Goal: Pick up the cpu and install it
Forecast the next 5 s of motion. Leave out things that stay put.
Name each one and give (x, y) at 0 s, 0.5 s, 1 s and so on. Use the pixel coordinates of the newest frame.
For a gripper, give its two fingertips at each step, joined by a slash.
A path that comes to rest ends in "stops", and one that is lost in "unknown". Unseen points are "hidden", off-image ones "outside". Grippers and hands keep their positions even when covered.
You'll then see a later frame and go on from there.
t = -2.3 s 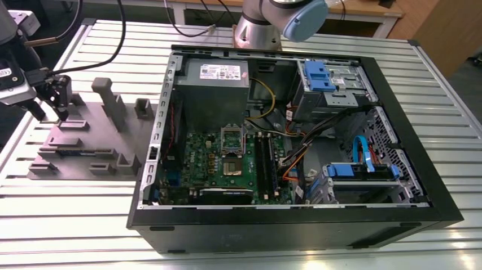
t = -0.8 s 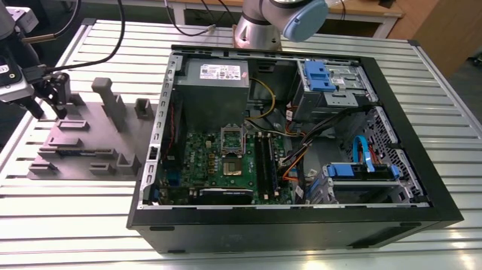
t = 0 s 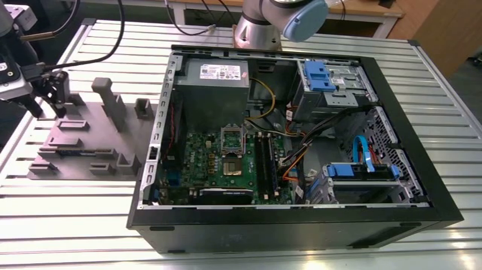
square silver CPU chip: (47, 113) (47, 112) (46, 111) (45, 110) (44, 109) (44, 108) stops
gripper: (62, 117)/(42, 117) (62, 116)/(41, 116) (61, 115)/(41, 115) (60, 114)/(40, 114) (59, 113)/(39, 113) (59, 112)/(38, 112) stops

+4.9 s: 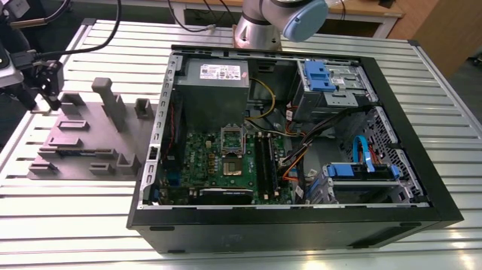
square silver CPU chip: (41, 106) (40, 104) (39, 102) (37, 101) stops
gripper: (57, 110)/(36, 110) (55, 108)/(34, 108) (54, 106)/(33, 106) (53, 105)/(32, 105) stops

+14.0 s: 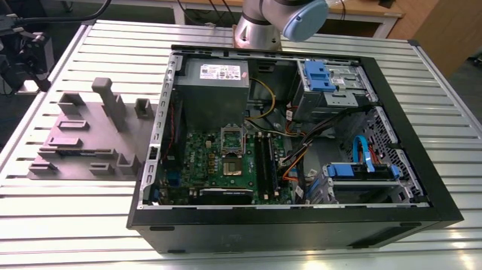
square silver CPU chip: (29, 87) (28, 87) (28, 86) (27, 86) (26, 84) (24, 82) (23, 80) (22, 79) stops
gripper: (46, 91)/(22, 90) (45, 90)/(22, 90) (45, 90)/(22, 90) (45, 89)/(21, 89) (44, 88)/(20, 88) (42, 86)/(18, 86) (40, 84)/(16, 83) (39, 82)/(15, 82) stops

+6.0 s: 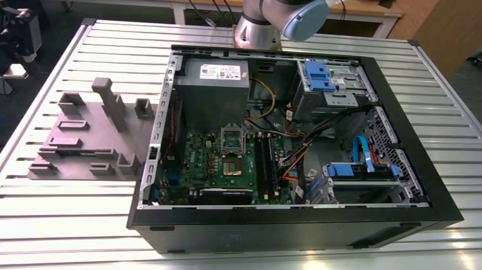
square silver CPU chip: (15, 70) (13, 68) (11, 66) (9, 62) (6, 59) (3, 56) (2, 54) (3, 54) (4, 54) (6, 54) (8, 54)
gripper: (33, 75)/(8, 74) (31, 72)/(6, 72) (30, 70)/(4, 69) (27, 67)/(1, 66) (24, 63)/outside (21, 59)/outside (20, 58)/outside (20, 58)/outside (23, 58)/outside (25, 58)/outside (27, 58)/outside

